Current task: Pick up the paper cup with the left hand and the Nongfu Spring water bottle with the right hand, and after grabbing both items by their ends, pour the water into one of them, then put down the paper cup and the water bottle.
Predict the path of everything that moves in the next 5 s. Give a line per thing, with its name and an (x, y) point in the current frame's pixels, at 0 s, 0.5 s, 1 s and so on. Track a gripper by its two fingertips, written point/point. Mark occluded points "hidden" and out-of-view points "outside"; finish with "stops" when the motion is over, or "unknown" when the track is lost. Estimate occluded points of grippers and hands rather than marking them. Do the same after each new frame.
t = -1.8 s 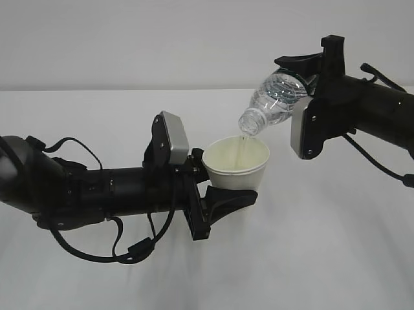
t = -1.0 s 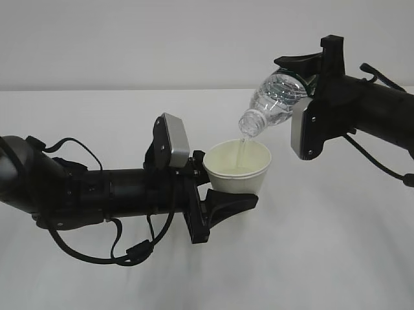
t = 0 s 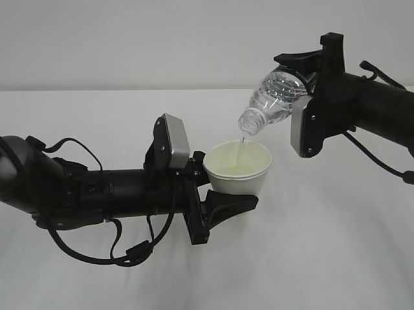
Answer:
clear water bottle with green label: (283, 94) (282, 93) (282, 92) (282, 92) (282, 92) (282, 92) (282, 92) (282, 91) (282, 91) (283, 87) (284, 85)
robot's right gripper: (275, 89)/(275, 62) (275, 87)/(275, 60) (275, 87)/(275, 60) (274, 87)/(274, 59) (274, 86)/(274, 59) (274, 86)/(274, 59) (274, 86)/(274, 59) (274, 86)/(274, 59) (274, 86)/(274, 59) (276, 79)/(276, 51) (276, 79)/(276, 51)

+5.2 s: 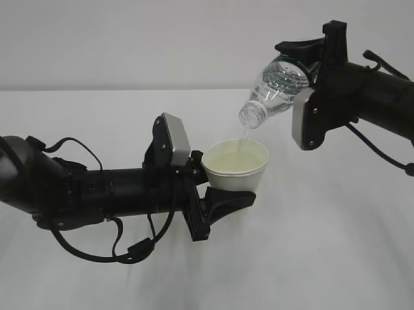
clear water bottle with green label: (285, 85) (285, 88) (287, 84) (291, 76) (297, 67) (304, 59) (315, 54) (333, 59) (344, 71) (343, 99) (342, 106)
robot's right gripper: (276, 79)/(276, 51) (276, 86)/(277, 57) (275, 87)/(279, 57) (275, 85)/(284, 54) (276, 85)/(290, 56) (278, 80)/(296, 55) (286, 75)/(308, 57) (303, 90)/(328, 78) (317, 91)/(343, 83) (314, 119)/(338, 113) (312, 130)/(335, 126)

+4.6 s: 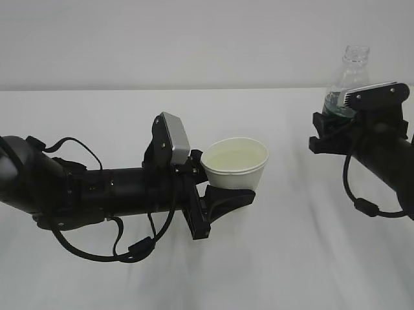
white paper cup: (234, 171) (234, 171) (234, 171) (234, 171) (234, 170) (233, 169) (233, 168) (233, 167) (232, 166) (227, 155) (209, 139)
clear water bottle with green label: (343, 102) (342, 107) (341, 112) (335, 119) (332, 121) (328, 122) (329, 123) (330, 126) stops
robot's left gripper: (244, 170)/(255, 191) (244, 170)/(255, 191) (244, 170)/(255, 191) (244, 169)/(255, 190) (243, 168)/(255, 189) (243, 168)/(255, 188) (242, 166)/(254, 187) (242, 166)/(254, 186) (242, 165)/(254, 185) (235, 154)/(249, 171) (217, 138)/(232, 151)
robot's right gripper: (313, 122)/(338, 115) (311, 131)/(334, 127) (314, 129)/(337, 125) (309, 136)/(330, 132) (308, 136)/(329, 132) (299, 137)/(325, 131) (299, 138)/(325, 132) (304, 137)/(334, 131) (309, 144)/(340, 139) (323, 151)/(356, 146) (346, 176)/(383, 170)

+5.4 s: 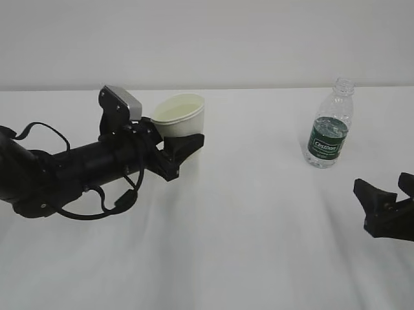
white paper cup: (180, 123) (149, 111) (130, 106) (114, 104) (96, 105) (89, 117) (81, 128) (80, 136) stops
robot's left gripper: (185, 124)/(201, 135) (153, 114)/(169, 122) (139, 110)/(155, 117) (118, 110)/(135, 115) (97, 110)/(114, 113) (82, 115)/(100, 118) (84, 131)/(102, 134) (83, 141)/(101, 144) (81, 141)/(103, 145) (76, 135)/(104, 139) (70, 136)/(99, 141)
robot's right gripper: (354, 188)/(392, 180) (354, 181)/(392, 174) (357, 173)/(396, 165) (366, 137)/(407, 127) (374, 129)/outside (374, 132)/outside (374, 136)/outside stops

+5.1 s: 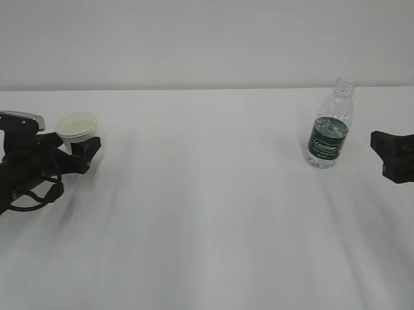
robot's left gripper: (68, 135)/(97, 139) (62, 141)/(92, 145) (46, 129)/(78, 133) (24, 84)/(59, 88) outside/(31, 56) outside outside outside stops
robot's right gripper: (374, 139)/outside (373, 139)/outside (375, 138)/outside (389, 122)/outside (401, 113)/outside outside outside outside outside outside outside

